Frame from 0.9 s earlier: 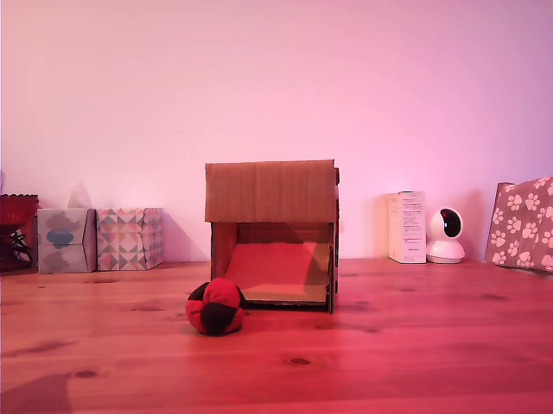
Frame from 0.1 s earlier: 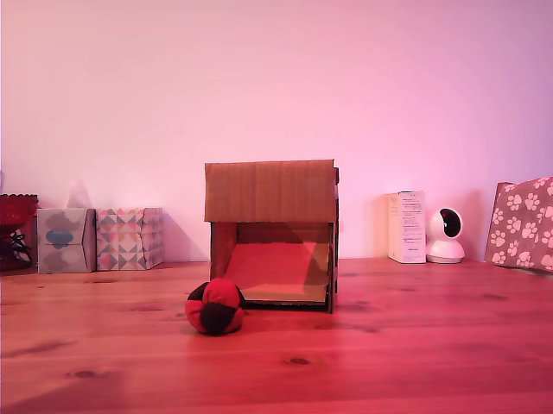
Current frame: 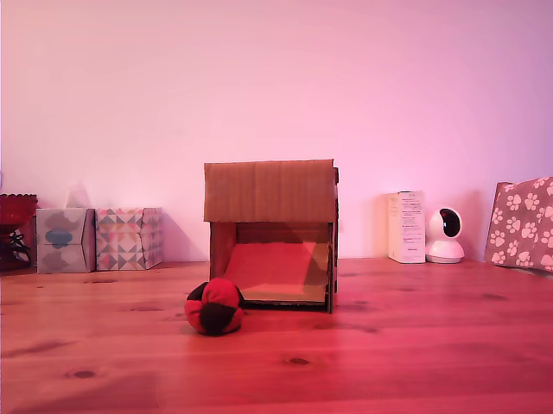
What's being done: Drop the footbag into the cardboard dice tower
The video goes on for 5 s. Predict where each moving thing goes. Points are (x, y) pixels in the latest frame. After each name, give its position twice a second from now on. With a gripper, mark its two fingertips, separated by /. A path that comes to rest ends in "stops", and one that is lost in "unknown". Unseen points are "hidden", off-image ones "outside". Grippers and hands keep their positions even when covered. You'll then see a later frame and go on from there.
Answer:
red and black footbag: (215, 306) (215, 306) (215, 306) (215, 306) (215, 306) (215, 306) (214, 306) (193, 223) (198, 104) (233, 72) (264, 107)
black robot gripper: outside outside (89, 206)/(85, 204) (131, 221)/(127, 219) (175, 243)/(170, 240) (223, 265)/(219, 262) (226, 301)/(222, 293) (204, 234)/(201, 221) (210, 106)/(206, 105) (244, 68)/(236, 73) (274, 103)/(261, 107)

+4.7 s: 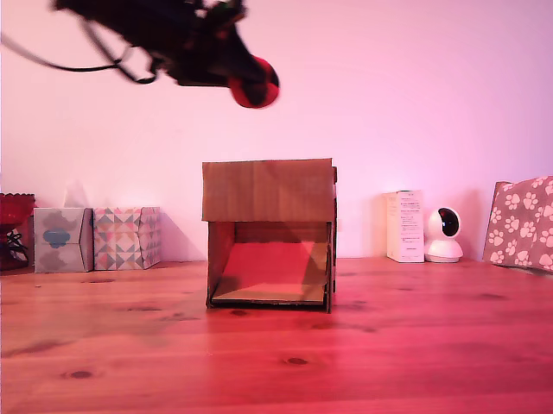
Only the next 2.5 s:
red and black footbag: (253, 82) (270, 123) (274, 197) (262, 296) stops
black robot gripper: (263, 78)/(252, 82) (282, 119)/(266, 123) (288, 135)/(271, 140) (274, 120)/(263, 126) (257, 140)/(254, 141) (233, 167)/(230, 168)

